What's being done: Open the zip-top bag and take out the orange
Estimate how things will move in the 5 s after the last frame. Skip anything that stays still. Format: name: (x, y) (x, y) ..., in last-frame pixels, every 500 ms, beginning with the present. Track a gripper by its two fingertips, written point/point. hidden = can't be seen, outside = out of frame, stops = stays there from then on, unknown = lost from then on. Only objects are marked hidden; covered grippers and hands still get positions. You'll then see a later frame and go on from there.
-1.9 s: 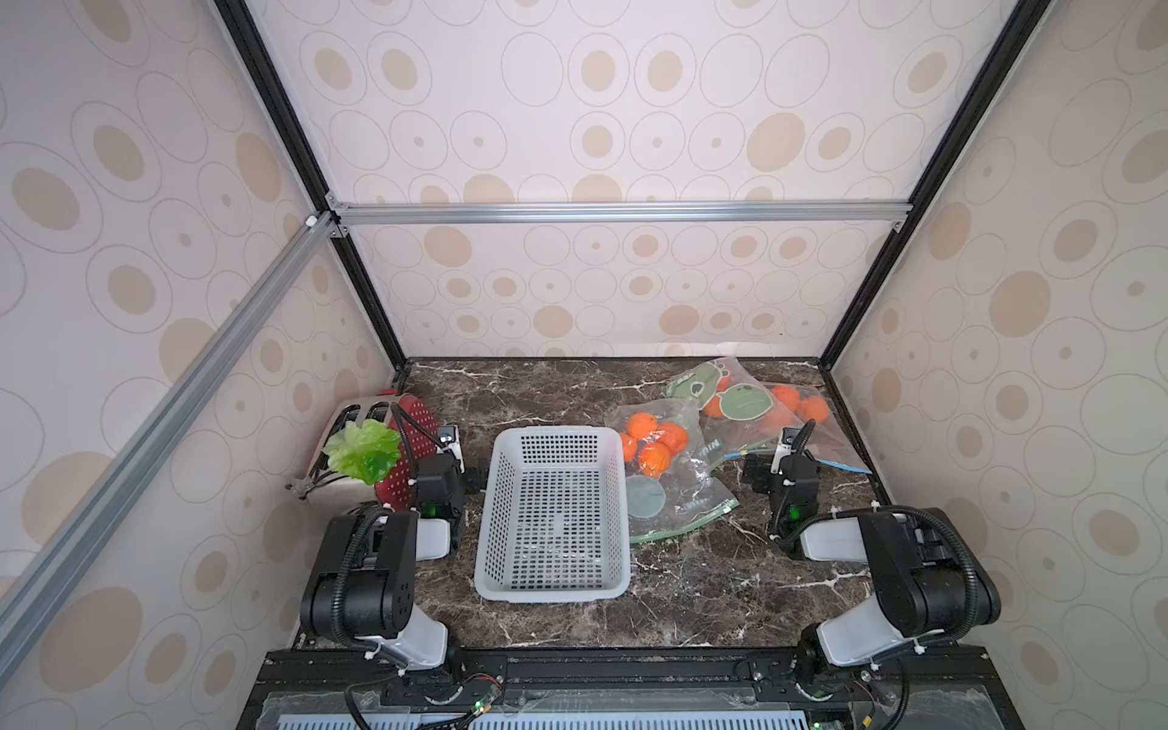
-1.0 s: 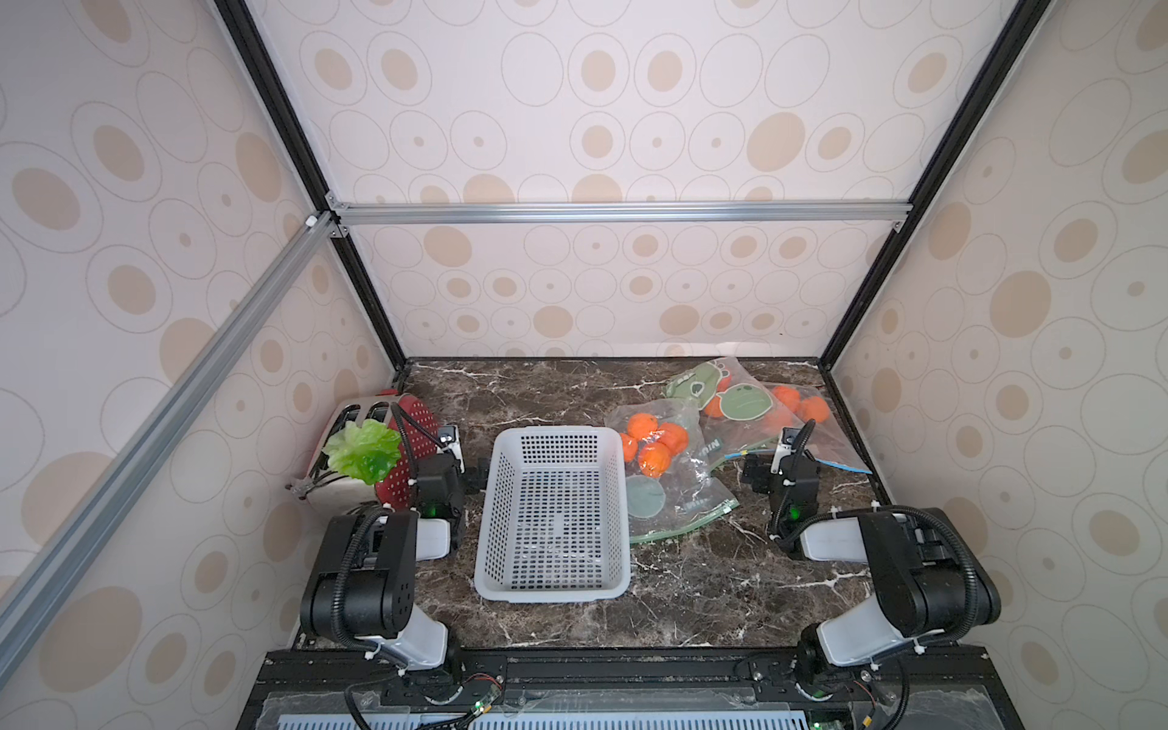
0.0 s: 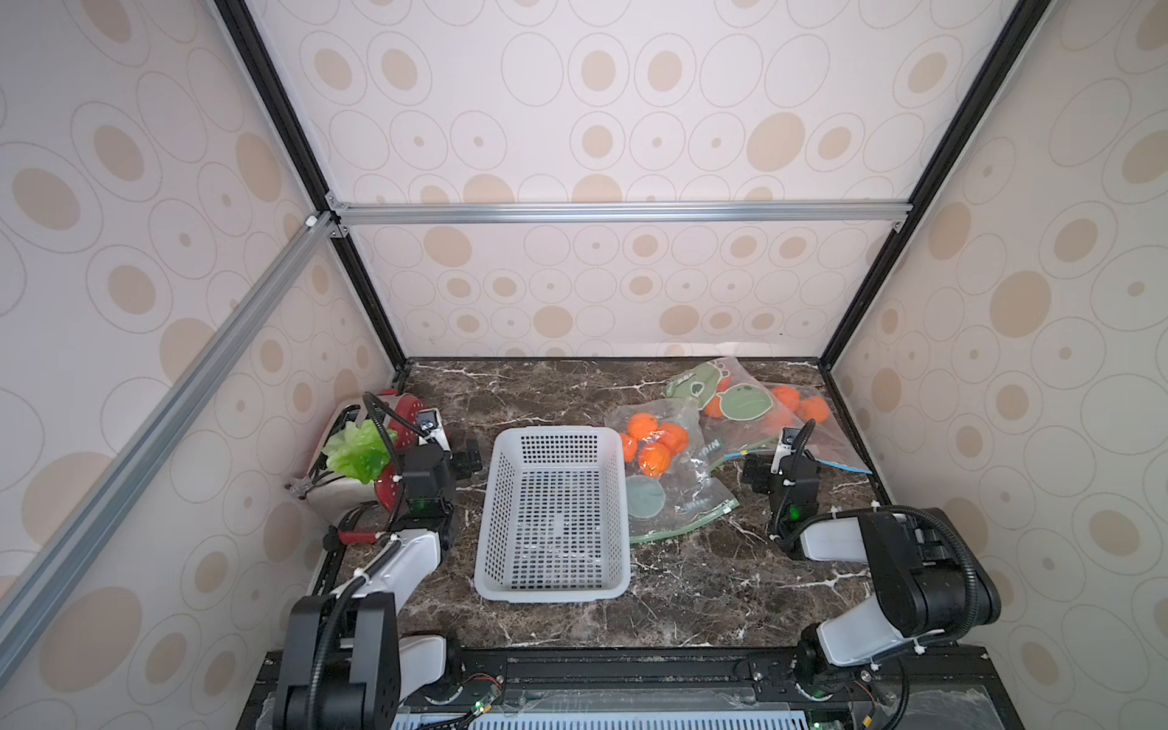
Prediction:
robot's left gripper: (421, 442)/(468, 434) (423, 446)/(466, 426) (482, 437)/(517, 423) (470, 473)/(516, 468) (461, 489)/(509, 486) (458, 489)/(506, 485) (456, 490)/(504, 486) (466, 474)/(504, 469) (503, 433)/(537, 433) (609, 426)/(640, 454) (679, 438)/(701, 476)
robot's right gripper: (752, 452)/(797, 458) (751, 454)/(797, 459) (759, 445)/(802, 454) (735, 489)/(767, 500) (723, 512)/(749, 524) (715, 499)/(730, 507) (717, 494)/(723, 497) (721, 493)/(722, 493) (730, 458)/(730, 458) (737, 428)/(737, 429) (735, 427)/(735, 428)

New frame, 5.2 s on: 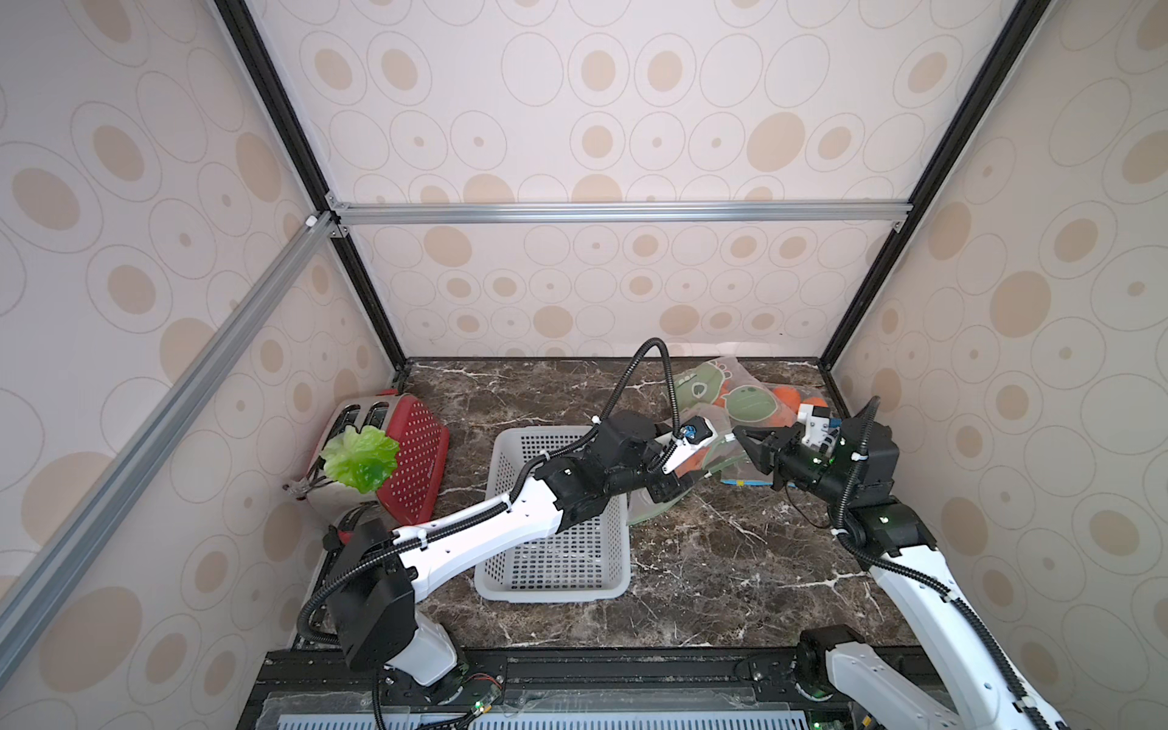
clear green-zip bag of oranges: (677, 460) (686, 469) (680, 468) (677, 472) (673, 476) (674, 494) (675, 513) stops
robot's left gripper: (688, 440)/(705, 472) (701, 448)/(714, 470) (700, 442)/(716, 463) (707, 452)/(708, 453) (697, 470)/(697, 471) (699, 501)/(699, 502) (694, 530)/(694, 531) (696, 535)/(696, 536) (697, 535)/(696, 536) (708, 510)/(709, 538) (720, 511)/(719, 535)
robot's right gripper: (735, 429)/(735, 430) (736, 432)/(736, 433) (735, 434)/(735, 435) (734, 434)/(734, 435) (750, 440)/(761, 451) (763, 565)/(779, 535) (751, 559)/(759, 535) (732, 538)/(736, 525) stops

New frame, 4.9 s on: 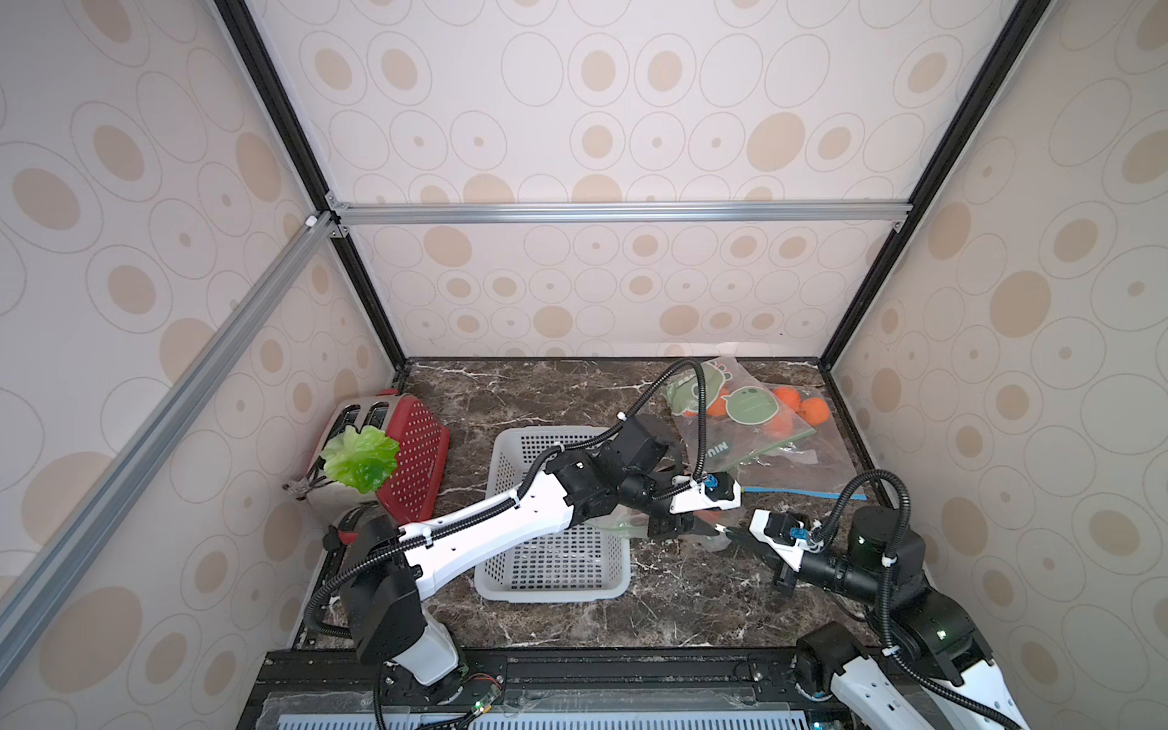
robot's left gripper: (718, 512)/(717, 534) (724, 526)/(723, 531) (719, 522)/(719, 526) (691, 496)/(691, 499) (655, 479)/(656, 483) (628, 477)/(630, 479) (617, 476)/(619, 479) (605, 491)/(607, 493) (602, 497)/(604, 500) (600, 502)/(602, 505) (593, 517)/(595, 519)
robot's right gripper: (728, 532)/(728, 531) (727, 530)/(728, 529) (729, 527)/(729, 527) (747, 509)/(748, 509) (752, 504)/(753, 504) (754, 501)/(755, 500) (758, 495)/(759, 495) (762, 506)/(763, 505) (763, 506)/(763, 505) (765, 509)/(766, 508) (759, 553)/(777, 521)

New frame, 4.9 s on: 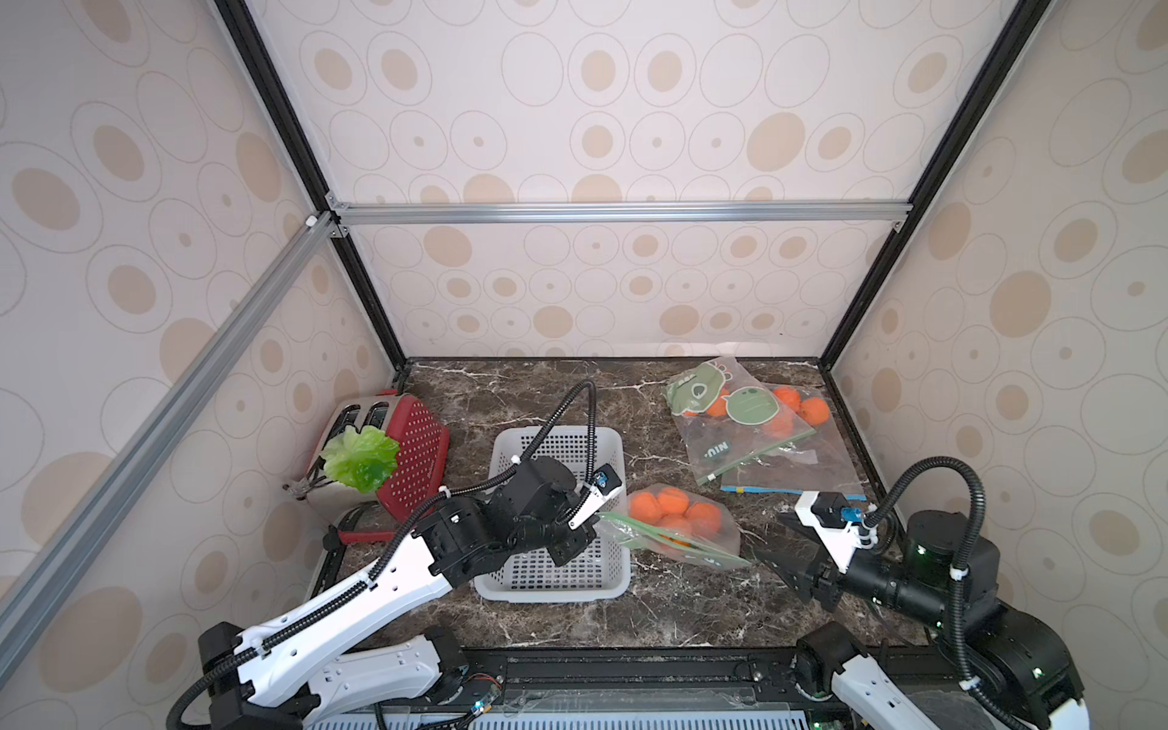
robot's left gripper: (593, 514)/(594, 516) (599, 521)/(601, 524) (602, 523)/(603, 526) (603, 525)/(605, 528) (606, 527)/(607, 530) (601, 517)/(612, 539) (650, 508)/(658, 519) (667, 532)/(677, 540) (657, 544)/(672, 555) (656, 529)/(670, 539) (657, 524)/(676, 538)
robot's right gripper: (757, 548)/(776, 516) (707, 532)/(717, 513) (687, 545)/(691, 530) (692, 558)/(697, 537) (695, 560)/(698, 544) (697, 550)/(697, 550) (692, 536)/(692, 535) (691, 524)/(692, 524) (699, 516)/(699, 516) (693, 520)/(699, 514) (703, 506)/(724, 496)

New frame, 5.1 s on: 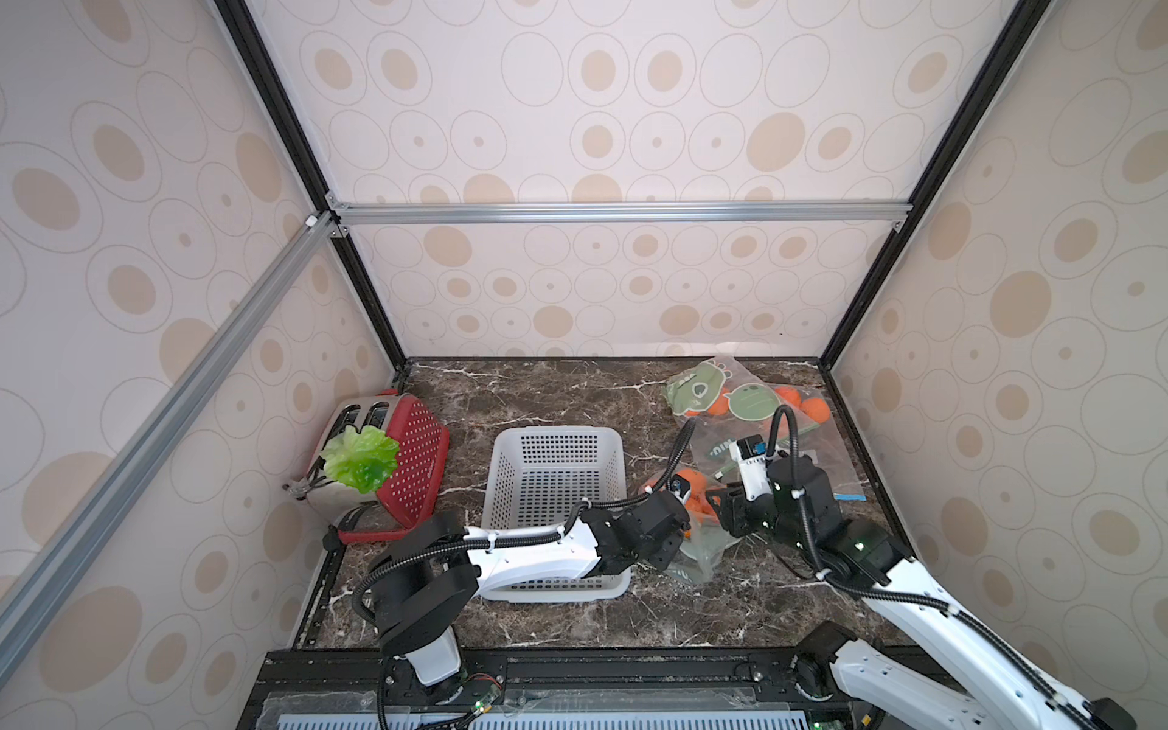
clear green-zip bag of oranges: (697, 520) (701, 511) (699, 499) (698, 488) stops
robot's left gripper: (656, 524)/(676, 538) (656, 509)/(682, 526) (651, 490)/(686, 519) (657, 467)/(693, 497) (653, 458)/(686, 486) (665, 467)/(692, 498) (665, 466)/(691, 499) (663, 467)/(689, 500) (663, 467)/(689, 499) (663, 468)/(688, 500) (653, 470)/(680, 504)
robot's right gripper: (707, 495)/(728, 488) (706, 484)/(725, 488) (706, 480)/(731, 487) (707, 479)/(732, 487) (706, 480)/(734, 488) (704, 461)/(731, 469) (704, 466)/(722, 471) (706, 468)/(713, 469) (709, 464)/(730, 467) (715, 471)/(716, 471) (719, 457)/(720, 457)

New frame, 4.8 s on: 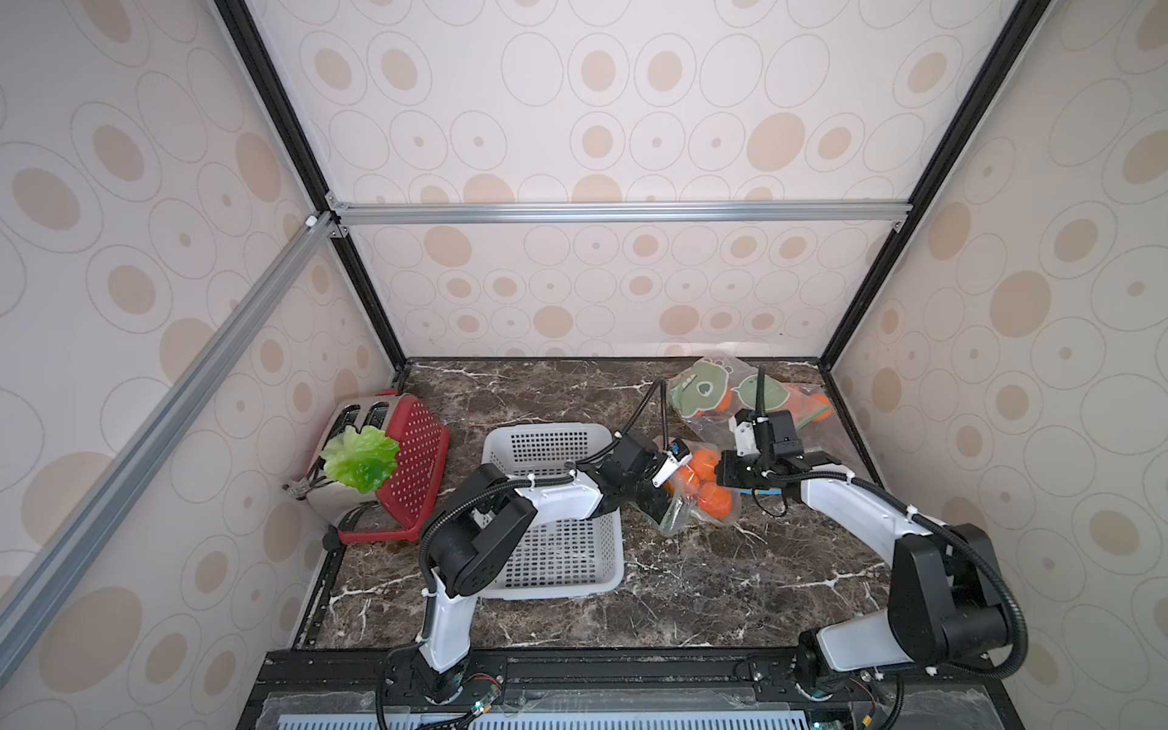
clear green-zip bag of oranges: (697, 485) (704, 491) (711, 495) (718, 496) (724, 499) (728, 502) (731, 504) stops
clear blue-zip bag of oranges: (801, 440) (803, 440) (807, 440) (812, 440) (816, 440) (818, 440) stops
robot's left gripper: (658, 470)/(684, 503) (657, 470)/(683, 505) (663, 472)/(688, 507) (655, 474)/(680, 509) (663, 475)/(687, 510) (676, 474)/(697, 511) (681, 474)/(700, 512) (693, 455)/(718, 487) (687, 469)/(715, 494) (693, 470)/(722, 495) (700, 474)/(721, 491)
robot's right gripper: (715, 470)/(716, 470) (733, 461)/(733, 461) (748, 475)/(749, 475) (764, 475)/(764, 475) (758, 480)/(759, 480) (764, 480)/(764, 480) (770, 485)/(771, 485) (773, 486)/(774, 487) (770, 491)/(771, 491) stops

